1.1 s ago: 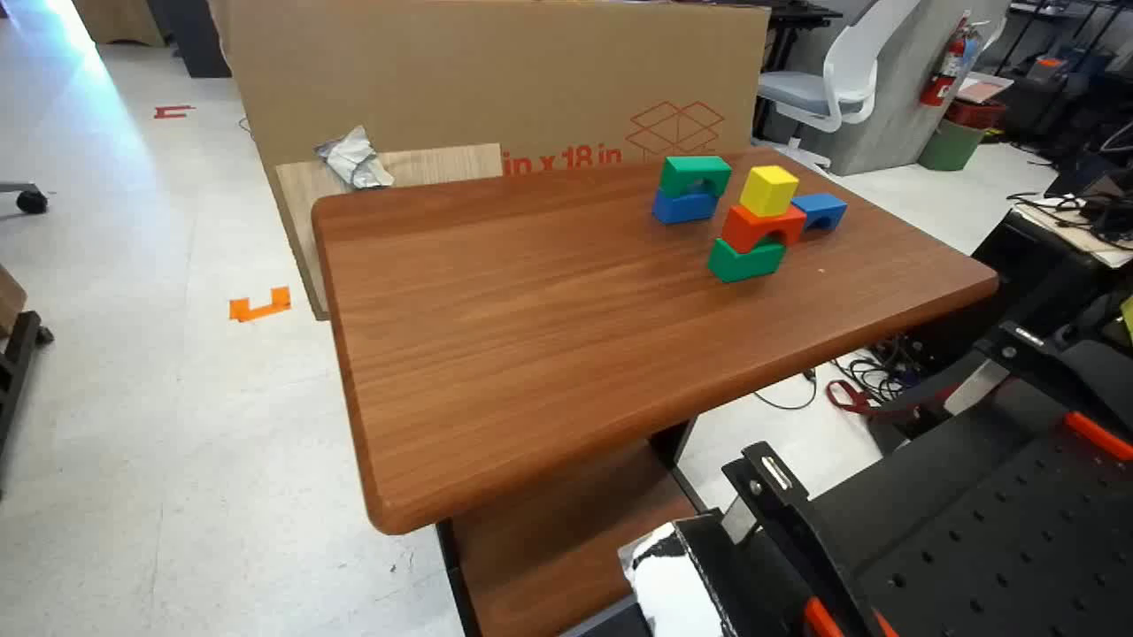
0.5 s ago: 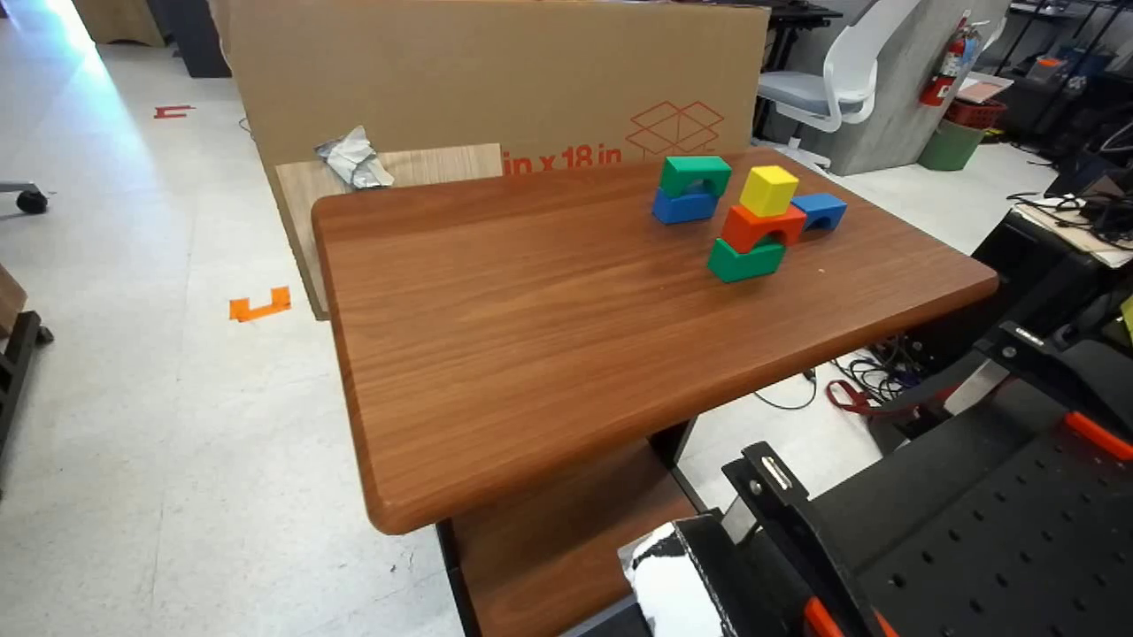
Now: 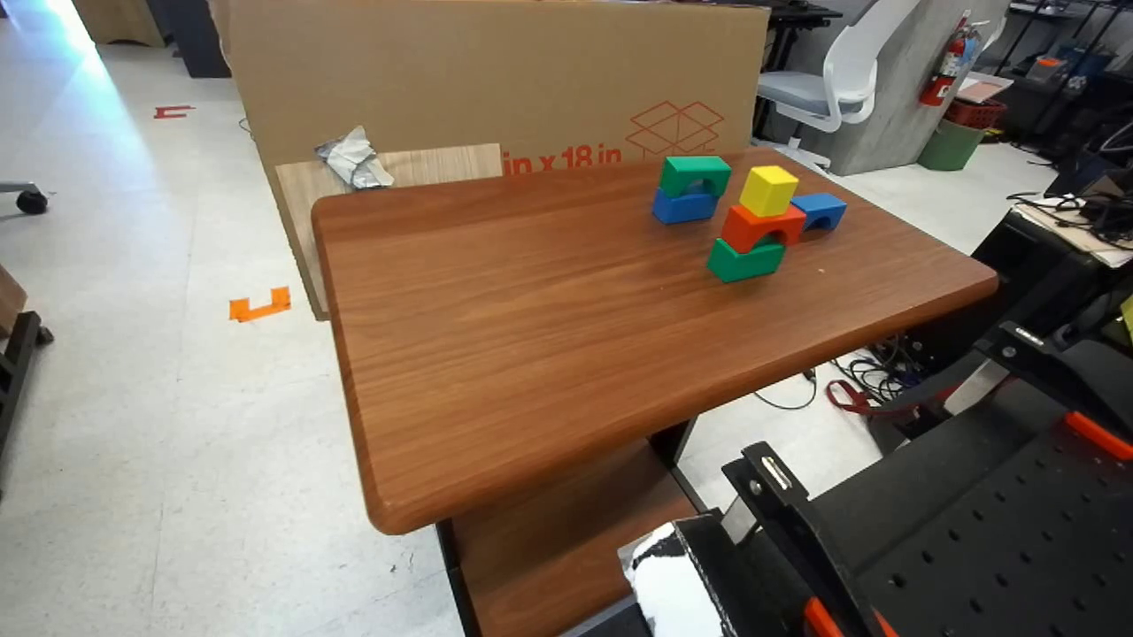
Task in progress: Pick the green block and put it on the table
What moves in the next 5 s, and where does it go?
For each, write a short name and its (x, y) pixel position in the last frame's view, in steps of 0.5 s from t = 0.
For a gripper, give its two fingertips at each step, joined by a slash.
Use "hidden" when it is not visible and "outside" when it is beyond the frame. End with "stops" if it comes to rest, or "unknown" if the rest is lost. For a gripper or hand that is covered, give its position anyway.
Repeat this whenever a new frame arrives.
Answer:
green arch block: (694, 177) (694, 177) (694, 177) (694, 177) (694, 177) (694, 177) (694, 177) (694, 177) (695, 175) (681, 162) (636, 165)
gripper: outside outside outside (904, 46)/(820, 34) (827, 83)/(745, 78) (790, 110)/(709, 110) (748, 136)/(669, 139) (743, 159)/(665, 164) (729, 176)/(668, 182) (717, 165)/(663, 169) (665, 164)/(606, 171)

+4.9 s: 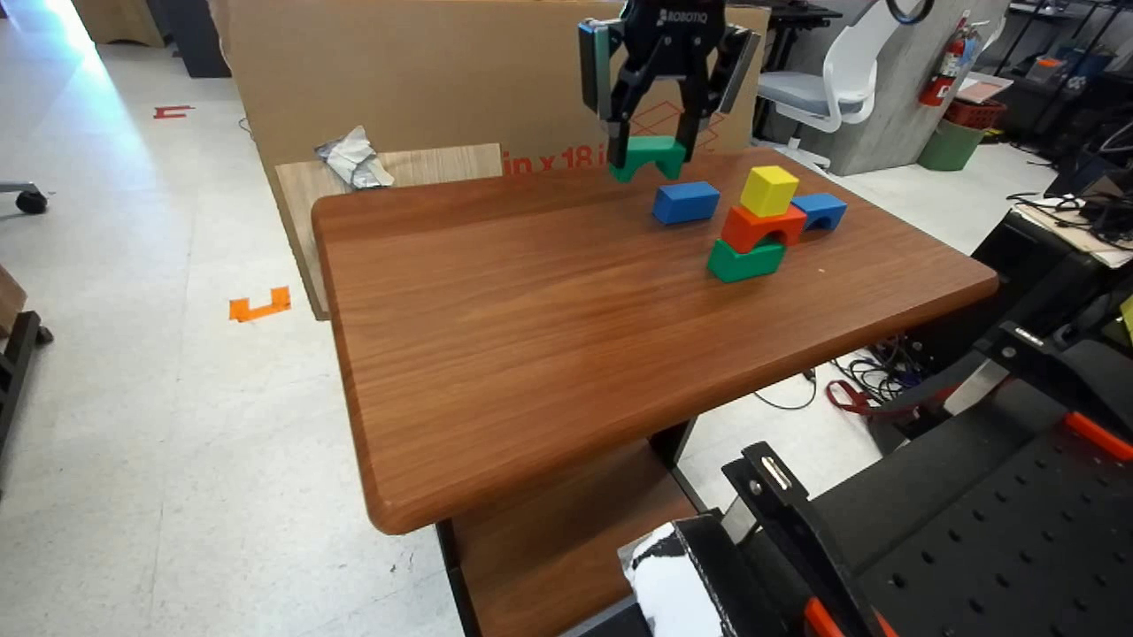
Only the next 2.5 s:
green arch block: (648, 157) (601, 184) (600, 223) (597, 236) (598, 246) (598, 246)
gripper: (681, 159)/(623, 165) (634, 182)/(572, 193) (633, 220)/(572, 234) (629, 233)/(570, 247) (637, 220)/(552, 239) (645, 155)/(555, 169)

